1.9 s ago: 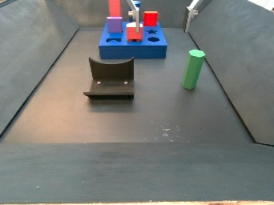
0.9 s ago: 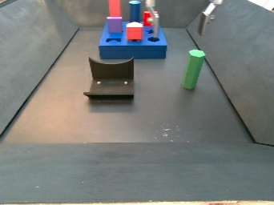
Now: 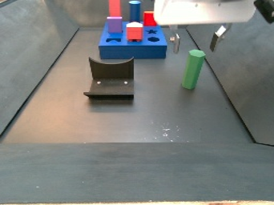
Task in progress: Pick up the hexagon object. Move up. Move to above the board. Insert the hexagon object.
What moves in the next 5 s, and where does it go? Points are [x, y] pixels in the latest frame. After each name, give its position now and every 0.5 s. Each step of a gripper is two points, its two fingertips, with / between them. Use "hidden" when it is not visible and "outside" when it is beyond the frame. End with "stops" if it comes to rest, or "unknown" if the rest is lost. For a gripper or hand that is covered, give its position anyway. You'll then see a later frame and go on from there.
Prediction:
green hexagonal peg: [193, 69] [193, 69] [198, 69] [198, 70] [198, 68] [201, 56] [206, 41] [215, 24] [223, 7] hidden hidden
gripper: [178, 52]/[210, 51] [182, 63]/[212, 62] [191, 67]/[204, 66] [190, 67]/[204, 67] [190, 66]/[203, 66] [194, 52]/[208, 52] [199, 36]/[214, 37] [207, 15]/[224, 16] outside outside outside

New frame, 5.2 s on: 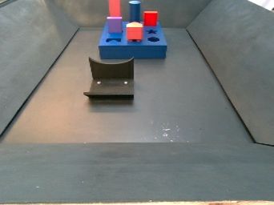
green hexagonal peg: hidden hidden hidden hidden hidden [154, 21] [155, 24] [155, 24] [155, 24] [154, 24] [153, 28]
gripper: outside outside outside outside [147, 7]/[159, 7] [148, 19]/[159, 18] [149, 22]/[160, 21] [149, 22]/[160, 21] [149, 21]/[160, 21] [148, 22]/[159, 21] [148, 29]/[158, 28]

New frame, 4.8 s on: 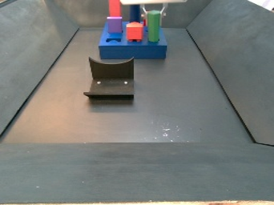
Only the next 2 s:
green hexagonal peg: [154, 27] [153, 30] [153, 32] [154, 34] [155, 36]
gripper: [148, 27]/[159, 26] [148, 29]/[158, 28] [146, 29]/[157, 28] [149, 33]/[160, 33] [149, 34]/[160, 34]

